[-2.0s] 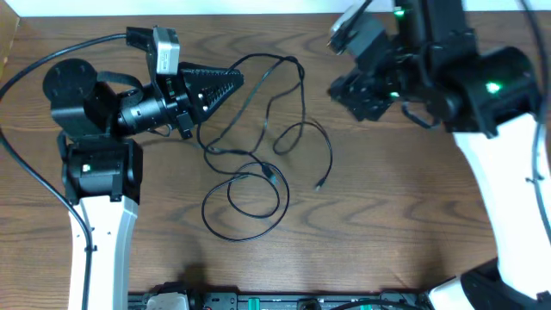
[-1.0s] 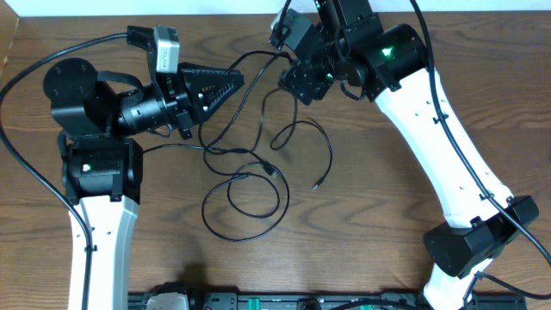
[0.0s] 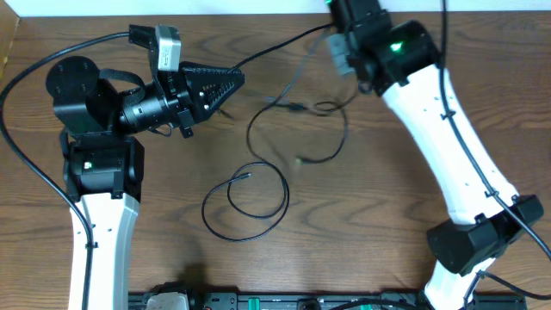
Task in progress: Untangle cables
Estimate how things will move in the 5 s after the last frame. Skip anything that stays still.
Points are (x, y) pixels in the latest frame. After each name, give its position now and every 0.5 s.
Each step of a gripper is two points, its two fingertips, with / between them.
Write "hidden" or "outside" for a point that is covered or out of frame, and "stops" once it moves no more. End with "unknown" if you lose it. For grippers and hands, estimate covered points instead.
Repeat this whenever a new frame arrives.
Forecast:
long black cable: (274, 168) (280, 169) (287, 170) (288, 171) (288, 171) (288, 171) (288, 167) (288, 165) (290, 160) (296, 162) (298, 164)
short black cable: (280, 73) (288, 84) (295, 94) (294, 95) (286, 93) (280, 91) (275, 93) (282, 77) (331, 69) (356, 43) (353, 43)
robot's left gripper: (240, 76)/(241, 78) (240, 77)/(241, 78) (240, 77)/(241, 78) (241, 77)/(241, 78) (214, 70)/(215, 71) (212, 68)/(213, 69) (212, 68)/(213, 69) (213, 71)/(214, 71) (203, 92)/(226, 97) (232, 106)/(257, 116) (274, 113)/(296, 129)
robot's right gripper: (367, 39)/(367, 39) (441, 45)/(441, 45) (337, 98)/(366, 64) (323, 115)/(347, 78) (303, 125)/(319, 82) (285, 135)/(297, 90) (286, 127)/(290, 113) (310, 91)/(310, 91) (342, 48)/(342, 48) outside outside

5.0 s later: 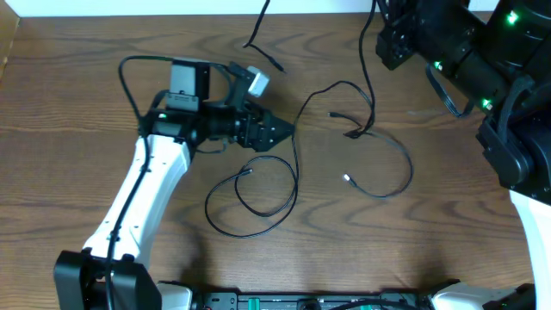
long black cable: (298, 164) (298, 166) (295, 165) (293, 164) (277, 166) (261, 170) (259, 170) (272, 175) (279, 182) (282, 187) (283, 189)
short black cable: (353, 43) (353, 47) (358, 49) (364, 51) (414, 65) (482, 95) (502, 103) (518, 150) (517, 180) (515, 190) (511, 194)
robot's left gripper: (274, 113)/(296, 129) (306, 95)/(321, 132) (318, 71)/(334, 108) (339, 94)/(340, 96) (247, 90)/(248, 91) (181, 96)/(182, 96) (204, 101)/(204, 101) (248, 109)/(249, 109) (274, 117)/(275, 118) (288, 123)/(289, 124) (288, 123)/(289, 124)
robot's right gripper: outside outside (345, 22)/(345, 22) (352, 25)/(352, 25) outside outside outside outside outside outside outside

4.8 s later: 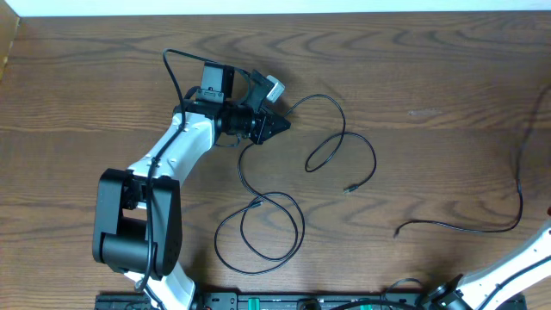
short black cable: (513, 194) (508, 194) (508, 196) (503, 194) (508, 171) (523, 117) (531, 96) stops
robot's left gripper: (288, 123)/(289, 124) (288, 123)/(289, 124) (288, 123)/(289, 124) (288, 123)/(289, 124) (288, 123)/(289, 124) (288, 125)/(289, 125) (288, 124)/(289, 124) (288, 122)/(289, 123) (285, 111)/(286, 111) (266, 123)/(270, 125) (229, 139)/(243, 142)
robot's right gripper: outside (523, 84)/outside (506, 112)/(549, 131) (472, 137)/(508, 147) (498, 128)/(498, 128) outside outside outside (549, 18)/outside (406, 66)/(449, 68) (313, 159)/(345, 140)

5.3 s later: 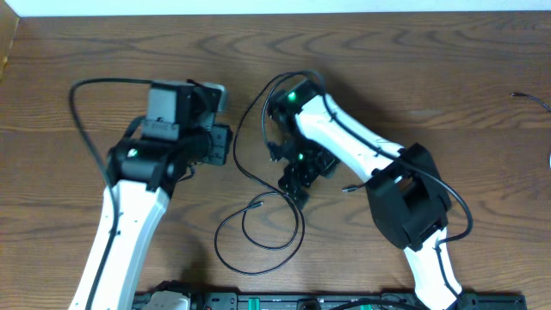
long black cable: (277, 183) (277, 183) (276, 183) (274, 184) (278, 182) (283, 166) (312, 122) (319, 119) stops
robot's right gripper: (300, 206)/(326, 179) (291, 233)/(308, 200) (282, 230)/(294, 205) (281, 215)/(284, 208) (278, 210)/(278, 210) (287, 170)/(287, 170) (321, 99)/(321, 99) (307, 108)/(340, 88) (315, 102)/(343, 79) (313, 111)/(332, 94) (303, 114)/(324, 95)

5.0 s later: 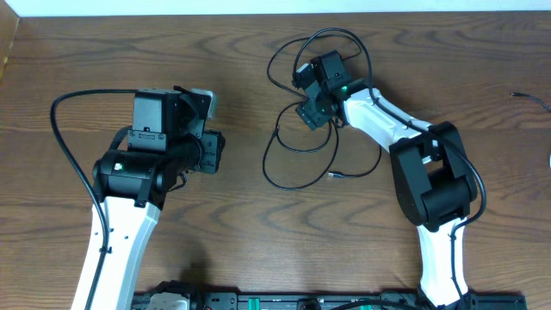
long black cable: (319, 119) (316, 117) (313, 115) (315, 115) (343, 116) (450, 121) (508, 135) (513, 143) stops
robot's right gripper: (303, 114)/(324, 95) (294, 104)/(312, 91) (300, 101)/(305, 97) (304, 100)/(304, 100) (336, 90)/(336, 90) (546, 26)/(546, 26) outside outside (503, 94)/(537, 117) (456, 118)/(472, 144) (453, 138)/(459, 154)

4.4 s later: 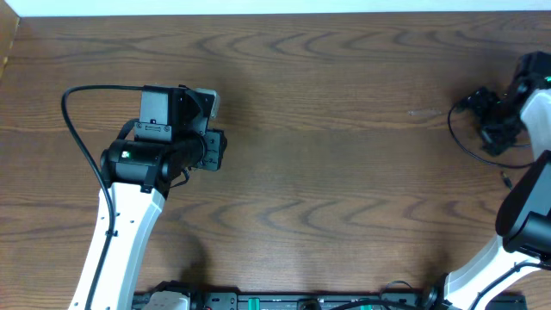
long black cable: (513, 143) (514, 141) (514, 139) (515, 142) (516, 156) (514, 153) (513, 152) (513, 150) (527, 169) (532, 177) (531, 179)
short black cable: hidden hidden hidden (532, 98) (534, 98) (534, 98) (534, 98) (534, 98) (544, 97) stops
robot's right gripper: (460, 111)/(482, 144) (450, 139)/(457, 157) (479, 127)/(490, 142) (540, 141)/(549, 153) outside (533, 137)/(545, 152) (528, 142)/(534, 149) outside outside outside outside

